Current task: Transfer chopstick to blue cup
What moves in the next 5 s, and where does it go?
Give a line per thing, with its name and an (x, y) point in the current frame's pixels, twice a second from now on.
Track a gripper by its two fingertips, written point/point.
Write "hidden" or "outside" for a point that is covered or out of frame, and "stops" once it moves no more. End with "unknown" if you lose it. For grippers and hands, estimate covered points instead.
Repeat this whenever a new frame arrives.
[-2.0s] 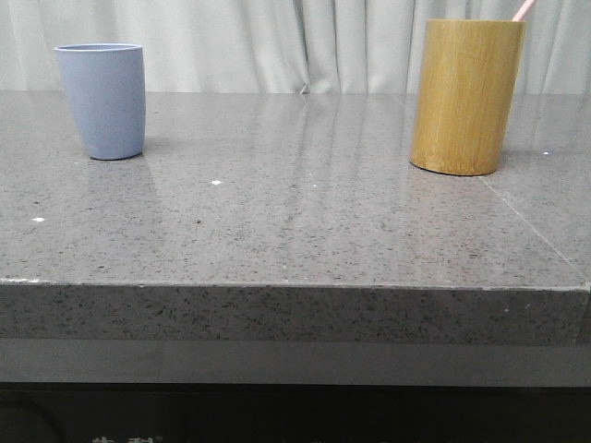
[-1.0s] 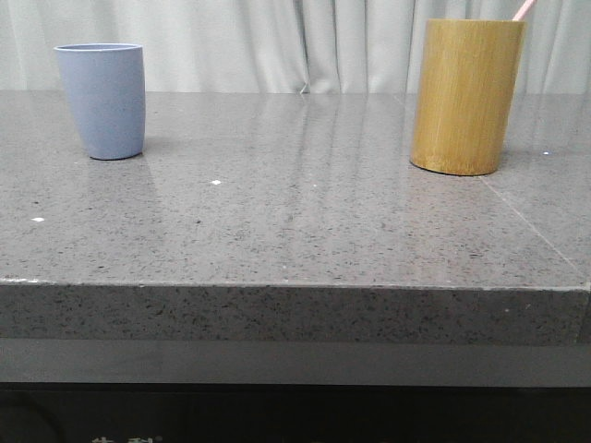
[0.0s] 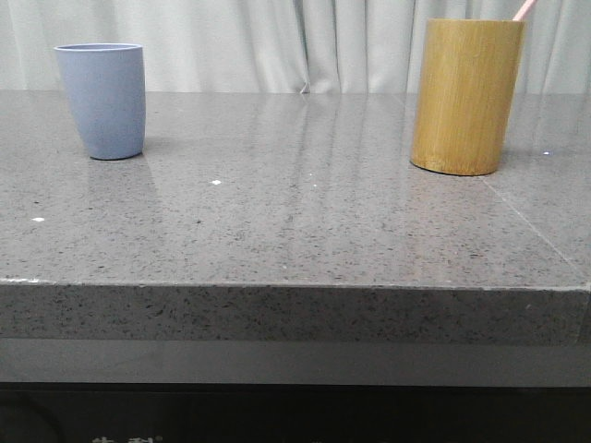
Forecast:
blue cup: (105, 101) (105, 101) (105, 101) (105, 101) (105, 101) (106, 100) (121, 81) (206, 71) (258, 67) (282, 74) (281, 88)
black gripper: outside outside outside outside (45, 45)/(91, 49) (59, 65)/(80, 65) (77, 45)/(93, 47) (162, 34)/(177, 36) (213, 32)/(229, 34) (238, 41)/(254, 43) (238, 56)/(254, 58)

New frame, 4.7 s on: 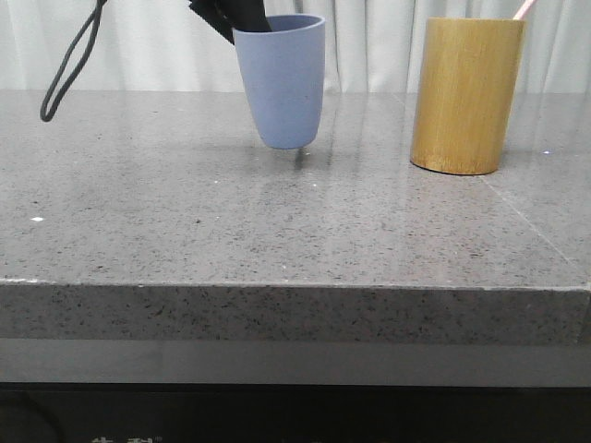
blue cup: (282, 80) (280, 94) (278, 106) stops
pink chopstick: (490, 57) (490, 57) (490, 57) (490, 57) (490, 57) (490, 57) (490, 57) (490, 57) (483, 48) (440, 39) (376, 37)
black gripper: (239, 49)/(255, 51) (238, 62)/(253, 64) (235, 68)/(256, 70) (227, 49)/(279, 53) outside outside outside outside outside outside outside

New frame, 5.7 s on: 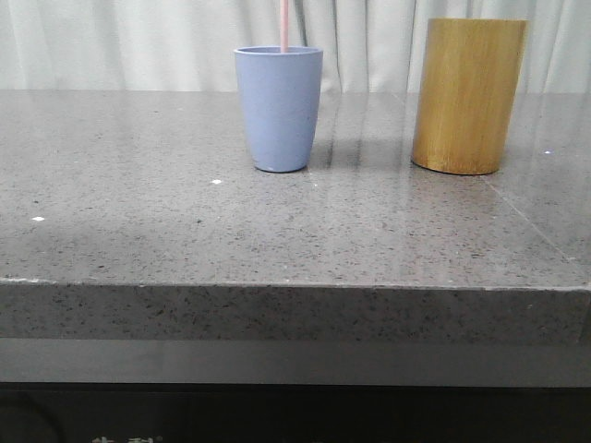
pink chopstick: (284, 33) (298, 48) (314, 53) stops

